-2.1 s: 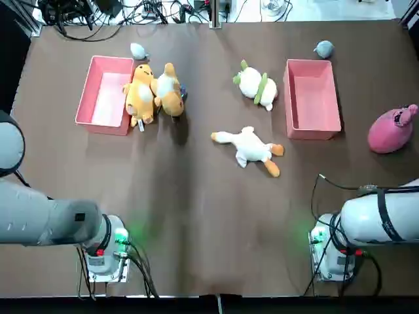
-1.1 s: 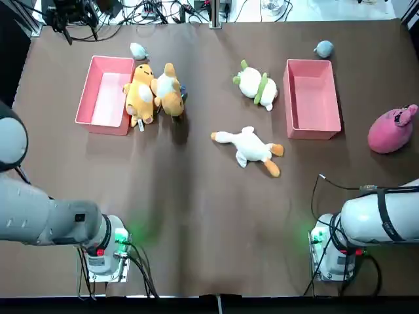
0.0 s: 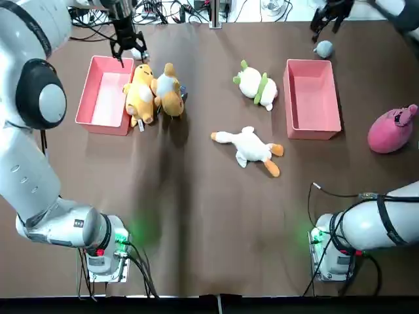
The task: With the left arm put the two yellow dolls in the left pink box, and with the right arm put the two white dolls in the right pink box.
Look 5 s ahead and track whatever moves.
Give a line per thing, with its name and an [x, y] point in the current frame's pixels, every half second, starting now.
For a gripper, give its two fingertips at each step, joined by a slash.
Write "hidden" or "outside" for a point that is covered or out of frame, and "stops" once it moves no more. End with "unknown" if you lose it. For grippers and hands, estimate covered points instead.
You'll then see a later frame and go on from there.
yellow plush doll with purple tag: [168, 92] [168, 92] [168, 92] [169, 93] [170, 96] [166, 89] [159, 80] [119, 77] [95, 85] [96, 96] [107, 98]
white plush goose with orange feet: [250, 148] [250, 148] [250, 148] [250, 148] [250, 148] [251, 147] [253, 142] [276, 111] [299, 93] [313, 86] [315, 91]
left gripper: [123, 67]/[143, 63] [142, 66]/[161, 57] [156, 72]/[172, 61] [163, 82]/[179, 73] [164, 88]/[180, 83] [162, 79]/[173, 74] [156, 68]/[163, 64] [116, 62]/[124, 59] [95, 70]/[103, 68] [96, 83]/[104, 81] [99, 76]/[110, 76]
right gripper: [314, 42]/[335, 33] [271, 106]/[270, 90] [253, 137]/[256, 118] [246, 151]/[251, 131] [244, 156]/[249, 136] [245, 150]/[249, 137] [247, 140]/[250, 134] [269, 106]/[269, 99] [294, 85]/[292, 78] [310, 79]/[307, 72] [313, 85]/[309, 78]

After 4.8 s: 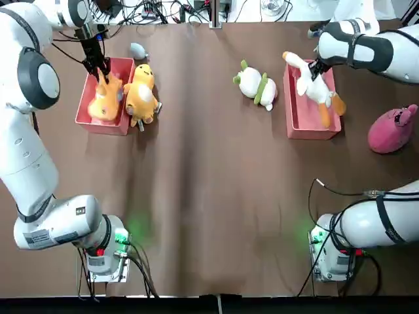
yellow plush doll with white tag: [140, 96] [140, 96] [140, 96] [140, 95] [142, 95] [143, 96] [143, 97] [145, 96] [142, 91] [107, 83] [107, 87]
white plush goose with orange feet: [315, 86] [314, 98] [311, 106] stops
left gripper: [99, 83]/[107, 82] [99, 66]/[114, 65] [123, 72]/[140, 69] [136, 78]/[151, 76] [133, 76]/[148, 75] [132, 78]/[146, 78] [136, 78]/[144, 78] [142, 76]/[147, 76] [138, 67]/[143, 67] [106, 57]/[111, 58] [109, 63]/[115, 64]
right gripper: [313, 80]/[310, 73] [312, 91]/[309, 84] [309, 100]/[308, 93] [300, 90]/[310, 86] [273, 77]/[277, 69] [260, 81]/[266, 69] [259, 88]/[265, 76] [259, 92]/[265, 79] [260, 92]/[265, 81] [261, 93]/[265, 82] [262, 89]/[266, 80]

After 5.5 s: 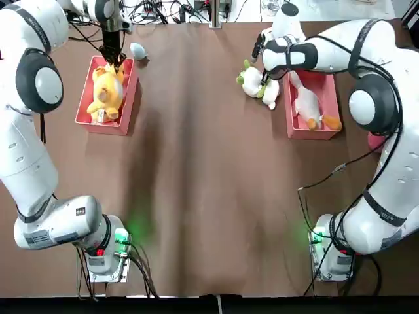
white plush doll with green ears: [259, 85] [285, 69] [309, 60] [314, 87] [309, 86] [304, 90] [302, 93] [302, 89] stops
left gripper: [113, 70]/[118, 71] [113, 72]/[122, 75] [112, 72]/[125, 75] [98, 51]/[117, 57] [79, 38]/[101, 44] [67, 34]/[92, 37] [64, 33]/[91, 35] [68, 33]/[95, 35] [68, 36]/[95, 36] [67, 42]/[94, 39] [66, 42]/[92, 38]
right gripper: [263, 85]/[266, 78] [287, 69]/[289, 62] [310, 58]/[309, 51] [317, 82]/[314, 75] [312, 80]/[309, 74] [305, 86]/[303, 79] [303, 90]/[301, 83] [300, 78]/[310, 76] [314, 41]/[334, 40] [338, 8]/[362, 5] [351, 13]/[377, 10]

